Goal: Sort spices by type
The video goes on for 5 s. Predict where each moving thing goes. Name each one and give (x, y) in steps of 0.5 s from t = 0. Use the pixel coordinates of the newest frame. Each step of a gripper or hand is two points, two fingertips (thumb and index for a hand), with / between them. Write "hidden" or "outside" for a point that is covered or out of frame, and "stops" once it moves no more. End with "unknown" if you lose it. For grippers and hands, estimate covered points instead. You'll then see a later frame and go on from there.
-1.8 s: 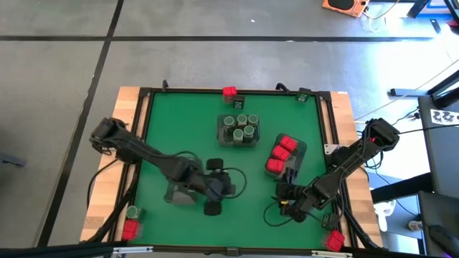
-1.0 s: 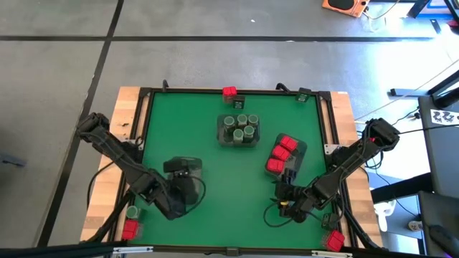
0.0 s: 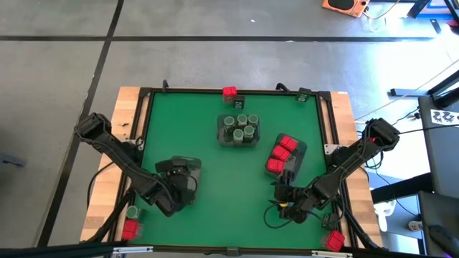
robot's left gripper: (179, 179)/(181, 187) (178, 183)/(180, 195) (188, 180)/(191, 193) (190, 175)/(195, 195) (177, 187)/(184, 205) (151, 200)/(158, 218) (138, 199)/(145, 218) (131, 202)/(136, 222) (131, 205)/(134, 222) (133, 207)/(134, 217) (138, 205)/(141, 215)
robot's right gripper: (269, 200)/(270, 185) (268, 200)/(270, 185) (268, 198)/(270, 183) (268, 197)/(270, 183) (267, 195)/(269, 180) (265, 191)/(268, 176) stops

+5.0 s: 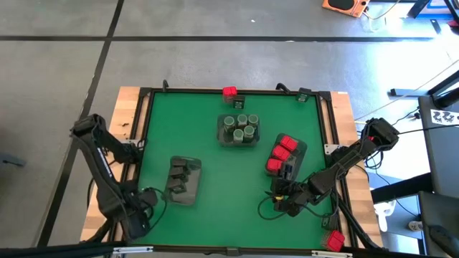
green-lidded spice jar: hidden (179, 193) hidden hidden hidden hidden (229, 133) stops
robot's left gripper: (138, 205)/(141, 215) (172, 189)/(175, 200) (199, 155)/(203, 165) (212, 127)/(216, 137) (218, 126)/(220, 136) (222, 130)/(223, 140) (219, 126)/(220, 140) (208, 130)/(211, 144) (195, 139)/(199, 153) stops
robot's right gripper: (265, 191)/(268, 177) (265, 193)/(268, 178) (262, 194)/(264, 178) (264, 181)/(266, 167) (265, 173)/(267, 159) (265, 169)/(268, 155) (262, 169)/(265, 155) (264, 152)/(269, 139) (280, 115)/(286, 102) (295, 89)/(303, 78) (301, 93)/(307, 81)

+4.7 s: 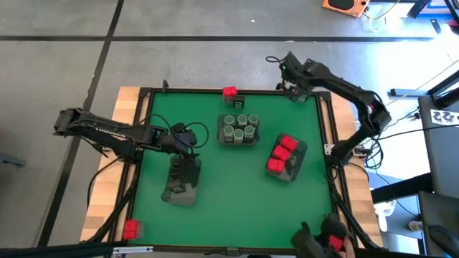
human hand: (339, 253)/(346, 237) (335, 244)/(342, 229) (331, 234)/(337, 221) (330, 234)/(334, 224) (324, 246)/(328, 234) outside outside outside outside outside outside
robot's left gripper: (196, 142)/(200, 155) (196, 141)/(200, 154) (197, 141)/(201, 154) (197, 141)/(201, 154) (197, 141)/(201, 154) (196, 149)/(198, 163) (194, 159)/(196, 173) (194, 165)/(195, 179) (196, 166)/(196, 181) (197, 167)/(197, 182) (202, 169)/(202, 184)
robot's right gripper: (297, 87)/(305, 75) (302, 93)/(308, 82) (301, 96)/(306, 85) (301, 98)/(304, 91) (299, 96)/(301, 91) (284, 100)/(286, 94) (262, 134)/(263, 128) (249, 173)/(250, 167) (250, 184)/(251, 178) (242, 187)/(243, 180) (243, 190)/(243, 174)

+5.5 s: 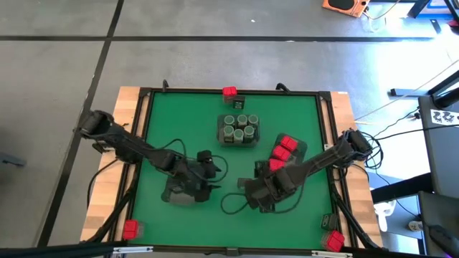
black spice tin: (245, 183) (245, 183) (245, 183) (245, 183) (242, 183) (226, 179) (214, 174) (204, 170) (195, 165) stops
robot's left gripper: (221, 172)/(220, 187) (240, 175)/(239, 191) (247, 177)/(247, 191) (248, 181)/(248, 187) (246, 182)/(246, 188) (232, 178)/(232, 184) (210, 169)/(211, 175) (200, 158)/(201, 164) (197, 158)/(197, 164) stops
robot's right gripper: (257, 194)/(256, 178) (267, 200)/(268, 185) (269, 203)/(271, 189) (270, 203)/(271, 188) (269, 203)/(270, 188) (269, 203)/(270, 188) (269, 202)/(270, 188) (267, 203)/(269, 188) stops

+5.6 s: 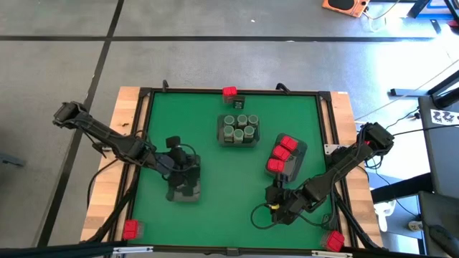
robot's left gripper: (193, 159)/(194, 165) (195, 157)/(195, 162) (195, 156)/(196, 163) (195, 157)/(196, 165) (194, 159)/(195, 166) (194, 155)/(195, 166) (197, 152)/(198, 164) (200, 160)/(201, 172) (200, 152)/(203, 164) (201, 142)/(205, 153) (201, 134)/(205, 145)
robot's right gripper: (264, 204)/(266, 190) (264, 204)/(266, 190) (264, 204)/(266, 190) (264, 204)/(266, 190) (263, 204)/(266, 189) (264, 204)/(265, 189) (261, 206)/(263, 191) (255, 179)/(257, 165) (254, 131)/(258, 118) (250, 103)/(255, 92) (241, 100)/(244, 89)

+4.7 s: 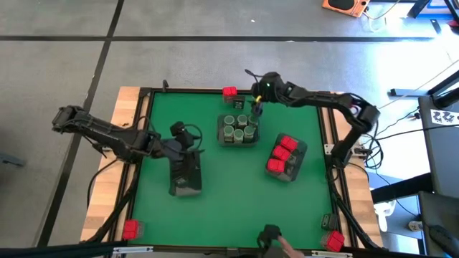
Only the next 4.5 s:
black spice tin: (239, 102) (239, 99) (239, 96) (239, 92) (229, 118) (224, 165) (221, 186) (219, 189) stops
human hand: (283, 250)/(279, 237) (279, 249)/(274, 236) (276, 247)/(270, 236) (273, 246)/(265, 236) outside outside outside outside outside outside
robot's left gripper: (201, 139)/(205, 150) (201, 132)/(205, 143) (200, 129)/(205, 140) (200, 131)/(205, 142) (200, 143)/(204, 154) (202, 160)/(204, 172) (206, 174)/(208, 187) (211, 183)/(212, 196) (215, 181)/(217, 196) (220, 183)/(221, 196)
robot's right gripper: (247, 101)/(251, 90) (240, 103)/(243, 93) (239, 104)/(241, 95) (240, 95)/(241, 90) (231, 121)/(231, 115) (227, 165)/(226, 159) (223, 187)/(223, 180) (221, 193)/(221, 186) (223, 197)/(222, 181) (227, 196)/(226, 180)

